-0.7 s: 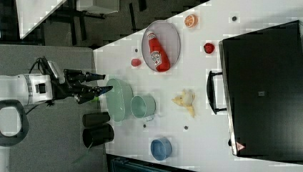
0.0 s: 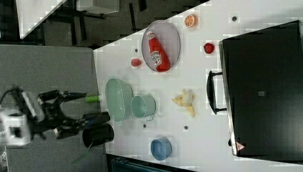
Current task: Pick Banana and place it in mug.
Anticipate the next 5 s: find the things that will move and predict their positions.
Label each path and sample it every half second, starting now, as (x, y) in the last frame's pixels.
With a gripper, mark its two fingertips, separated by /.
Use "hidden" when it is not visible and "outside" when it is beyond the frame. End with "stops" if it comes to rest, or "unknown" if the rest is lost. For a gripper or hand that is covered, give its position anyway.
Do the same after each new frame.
peeled yellow toy banana: (186, 101) (186, 101) (186, 101) (185, 101) (181, 100) (177, 100) (164, 99) (133, 98) (124, 105) (116, 112) (126, 110)
black two-finger robot gripper: (87, 95)/(96, 119) (118, 94)/(127, 115) (150, 93)/(159, 111) (177, 93)/(186, 108) (173, 95)/(181, 107) (170, 98)/(176, 107) (157, 99)/(162, 106) (125, 98)/(131, 107) (118, 105)/(123, 113) (110, 112)/(114, 119) (121, 110)/(125, 117)

